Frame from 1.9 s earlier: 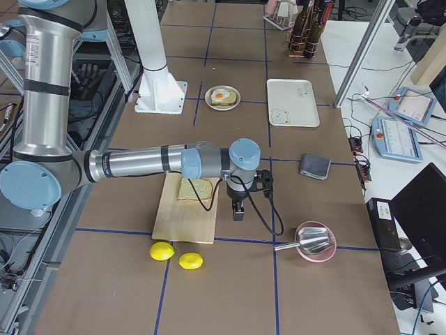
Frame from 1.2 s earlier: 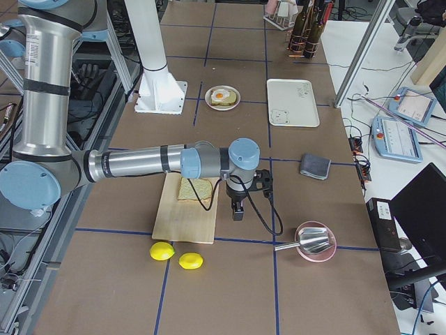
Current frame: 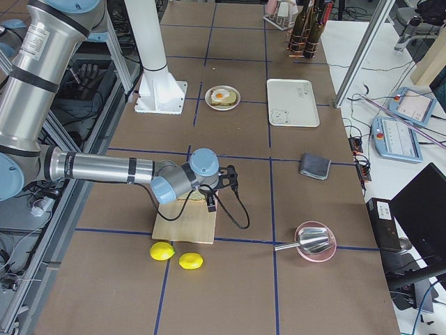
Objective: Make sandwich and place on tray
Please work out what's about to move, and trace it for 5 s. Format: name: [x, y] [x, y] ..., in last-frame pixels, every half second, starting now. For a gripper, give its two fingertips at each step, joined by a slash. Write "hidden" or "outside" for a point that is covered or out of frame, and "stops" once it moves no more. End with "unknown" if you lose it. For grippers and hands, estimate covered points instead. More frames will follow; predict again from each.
plain bread slice: [195, 189] [195, 189] [195, 189] [195, 189] [195, 189] [195, 189] [195, 189] [195, 188] [195, 187] [195, 185] [200, 173]
robot's right gripper: [208, 186]/[212, 207] [205, 185]/[206, 204] [201, 193]/[200, 209] [200, 190]/[198, 204] [197, 191]/[195, 205] [196, 191]/[194, 204] [195, 192]/[193, 202] [194, 194]/[194, 198] [195, 192]/[195, 196] [195, 192]/[195, 194] [193, 187]/[193, 189]

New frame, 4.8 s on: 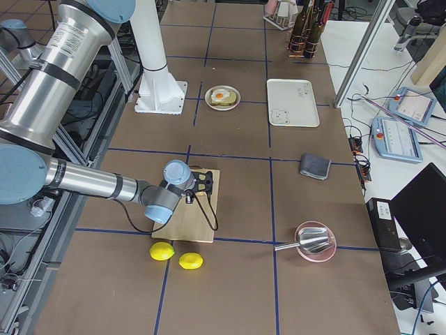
plain bread slice: [195, 183] [208, 154] [221, 126] [222, 115] [223, 104] [224, 94] stops
robot's left gripper: outside outside outside outside outside outside outside outside outside outside [245, 10]/[242, 11]
robot's right gripper: [194, 191]/[194, 192] [196, 174]/[196, 175] [221, 134]/[220, 135] [226, 106]/[226, 107] [225, 96]/[225, 97] [224, 95]/[224, 96] [224, 96]/[223, 97] [223, 97]/[223, 98] [223, 95]/[222, 100] [227, 85]/[225, 101] [231, 88]/[227, 104]

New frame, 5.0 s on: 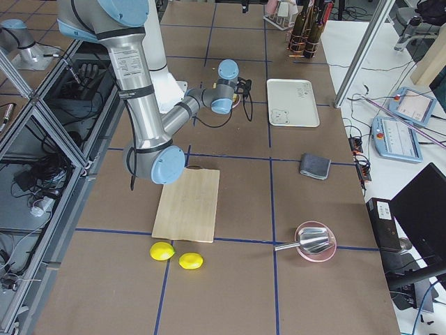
plain bread slice: [223, 94] [223, 94] [223, 94] [223, 94] [223, 94] [223, 94] [223, 94] [223, 93] [227, 92] [234, 90] [256, 90]
round white plate: [222, 98] [222, 98] [222, 98] [222, 98] [222, 98] [222, 98] [222, 98] [223, 98] [227, 96] [234, 95] [256, 95]
bread slice with fried egg: [223, 98] hidden hidden hidden hidden hidden hidden hidden hidden [234, 95] [256, 95]
robot's left gripper: [245, 8]/[243, 10] [237, 34]/[237, 35] [226, 60]/[227, 62] [221, 76]/[222, 79] [219, 81]/[220, 84] [219, 84]/[220, 86] [220, 86]/[220, 88] [220, 87]/[220, 88] [220, 87]/[220, 87] [223, 85]/[223, 85] [246, 84]/[246, 84]
robot's right gripper: [231, 87]/[226, 103] [231, 103]/[226, 119] [230, 112]/[226, 129] [230, 114]/[226, 131] stops

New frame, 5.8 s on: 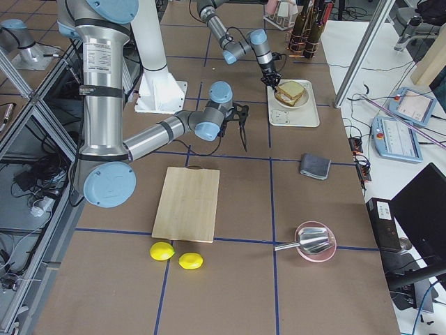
robot's left gripper: [275, 89]/[276, 89] [273, 92]/[274, 91] [273, 93]/[274, 93] [271, 91]/[274, 91] [259, 79]/[262, 79] [245, 57]/[246, 57] [251, 27]/[250, 28] outside/[251, 3] outside outside outside
robot's right gripper: [227, 116]/[223, 133] [227, 116]/[223, 133] [227, 116]/[223, 133] [227, 116]/[223, 133] [228, 117]/[223, 134] [230, 137]/[227, 155] [232, 169]/[235, 190] [228, 182]/[232, 205] [226, 186]/[229, 209] stops

